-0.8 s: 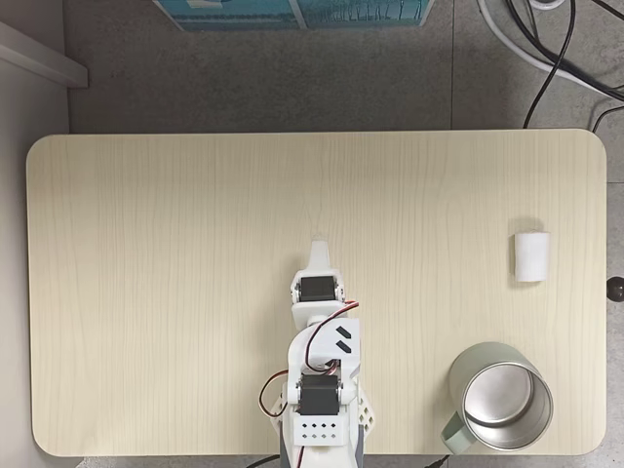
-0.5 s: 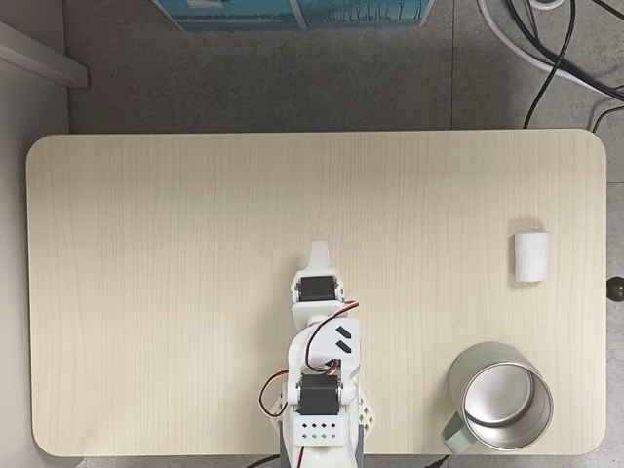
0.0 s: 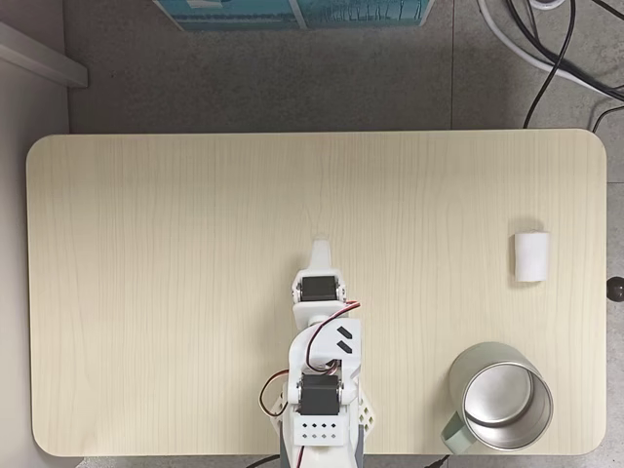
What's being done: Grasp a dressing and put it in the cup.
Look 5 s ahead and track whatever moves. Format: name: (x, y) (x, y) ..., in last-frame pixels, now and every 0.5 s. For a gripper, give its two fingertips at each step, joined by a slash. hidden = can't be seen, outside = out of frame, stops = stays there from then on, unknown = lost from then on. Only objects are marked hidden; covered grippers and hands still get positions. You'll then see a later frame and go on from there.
white gauze dressing roll: (532, 256) (532, 256) (532, 256) (532, 256) hidden (532, 256) (532, 256) (531, 264) (527, 301) (522, 338) (514, 378)
white robot gripper: (321, 236)/(321, 243) (333, 239)/(333, 247) (423, 229)/(422, 237) (517, 226)/(518, 235) (533, 248)/(542, 255) (531, 258)/(549, 265) (516, 256)/(550, 265) (503, 262)/(548, 271) (505, 301)/(542, 307) (507, 340)/(535, 343) (503, 382)/(525, 383)

